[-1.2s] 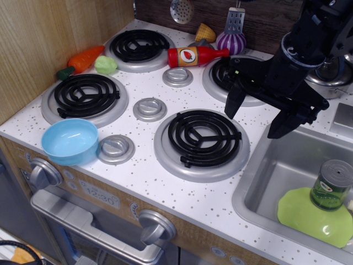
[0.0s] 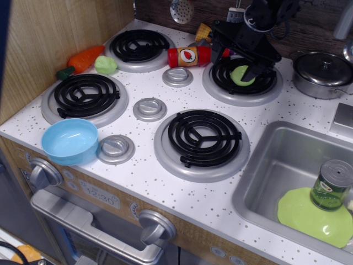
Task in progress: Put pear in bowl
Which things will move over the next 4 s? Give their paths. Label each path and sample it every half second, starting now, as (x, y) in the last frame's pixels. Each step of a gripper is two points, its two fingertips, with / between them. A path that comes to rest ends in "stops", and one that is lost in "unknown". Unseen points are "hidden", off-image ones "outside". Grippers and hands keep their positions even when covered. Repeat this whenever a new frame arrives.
green pear: (243, 76) (239, 69) (236, 63) (235, 62) (215, 64) (162, 71) (101, 88) (79, 115) (70, 140)
black gripper: (214, 61)/(244, 81) (218, 65)/(247, 78) (222, 70)/(249, 76) (220, 68)/(246, 75) (198, 69)/(224, 80) (143, 78)/(171, 90) (80, 97)/(112, 108) (56, 112)/(93, 121) (49, 116)/(90, 125)

